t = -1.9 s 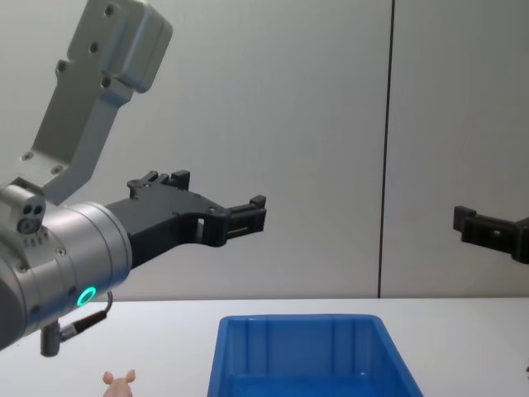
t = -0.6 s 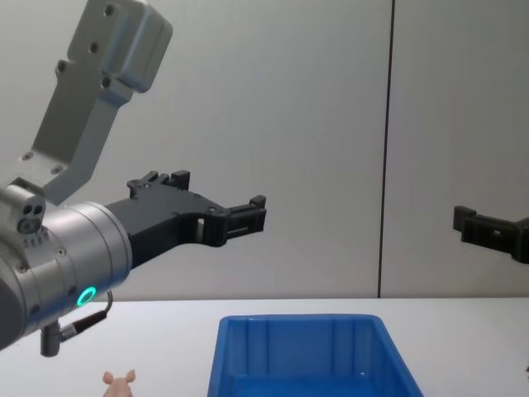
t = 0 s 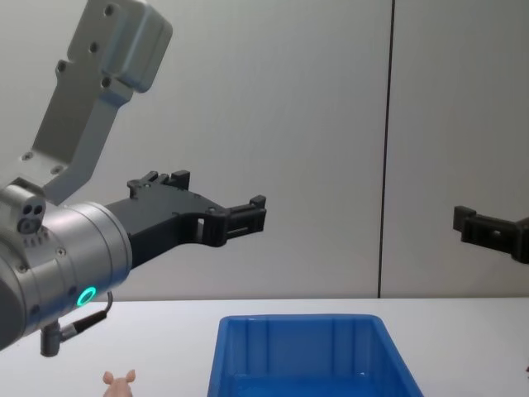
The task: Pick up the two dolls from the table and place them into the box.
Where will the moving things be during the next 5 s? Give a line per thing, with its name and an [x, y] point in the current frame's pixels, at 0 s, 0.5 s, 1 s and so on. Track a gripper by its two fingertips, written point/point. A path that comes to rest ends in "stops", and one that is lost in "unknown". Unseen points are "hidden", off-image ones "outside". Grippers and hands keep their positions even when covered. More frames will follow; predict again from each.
brown toy lion: [527, 371] [527, 371] [527, 371] hidden hidden hidden [527, 371] [527, 370] [527, 378] [525, 357] [500, 306]
right gripper: [460, 218]/[527, 198] [460, 218]/[527, 199] [481, 236]/[527, 215] [498, 293]/[527, 268] [514, 351]/[527, 321] [520, 385]/[527, 356] outside outside outside [519, 369]/[527, 360] [488, 327]/[504, 319]

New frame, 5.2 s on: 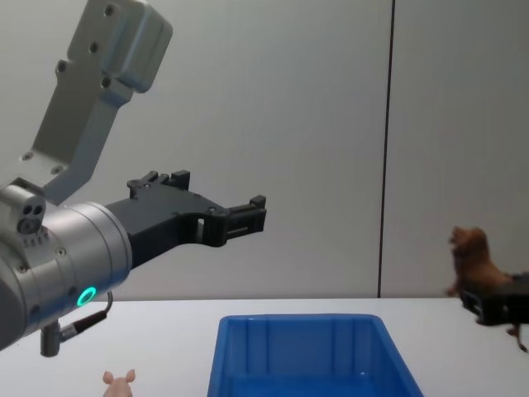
brown toy lion: [484, 279] [405, 259] [336, 287] [310, 391] stops
right gripper: [467, 299]/[487, 291] [390, 280]/[409, 272] [311, 284]/[337, 274] [253, 301]/[307, 280] [277, 290]/[336, 267] [373, 262]/[433, 237] [470, 289]/[527, 264] [477, 337]/[527, 312] [483, 385]/[527, 360] outside outside

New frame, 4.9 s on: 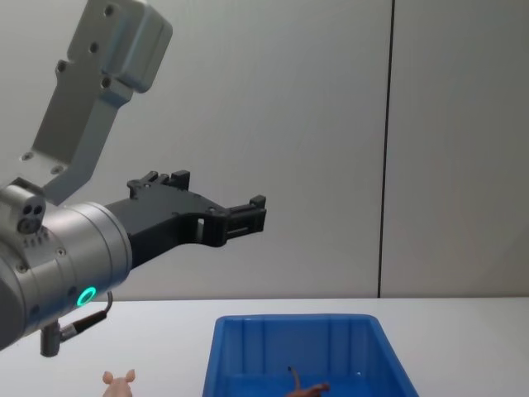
blue toy figure: hidden hidden [475, 394] [466, 375] [420, 315] [376, 273] [341, 308] hidden hidden hidden hidden
right gripper: outside outside outside [439, 385]/[471, 376] [395, 323]/[424, 313] [354, 280]/[380, 270] [320, 314]/[345, 304] [300, 356]/[334, 337] [292, 361]/[339, 336] [329, 297]/[379, 278] [396, 244]/[453, 234]

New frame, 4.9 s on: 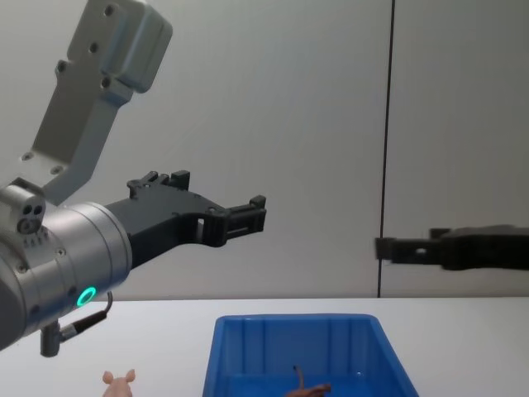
pink toy pig: [119, 387] [119, 387] [119, 387] [119, 387] [119, 387] [119, 387] [119, 387] [116, 387] [122, 370] [144, 328] [167, 285]
left gripper: [184, 179]/[260, 205] [182, 177]/[258, 204] [141, 226]/[218, 252] [99, 276]/[178, 301] [77, 353]/[156, 374] [91, 392]/[165, 395] [99, 395]/[171, 395] [104, 395]/[157, 395] [119, 379]/[142, 380] [146, 335]/[167, 338] [173, 290]/[192, 295]
right gripper: [380, 249]/[435, 237] [460, 224]/[524, 222] outside outside outside outside outside outside outside outside outside

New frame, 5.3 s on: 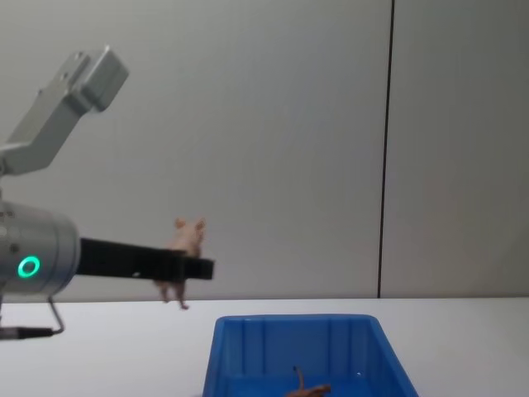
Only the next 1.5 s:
pink toy pig: [181, 260] [207, 310] [234, 361] [250, 391]
left gripper: [189, 264]/[207, 270] [224, 277]/[254, 288] [259, 290]/[300, 306] [280, 298]/[328, 317]

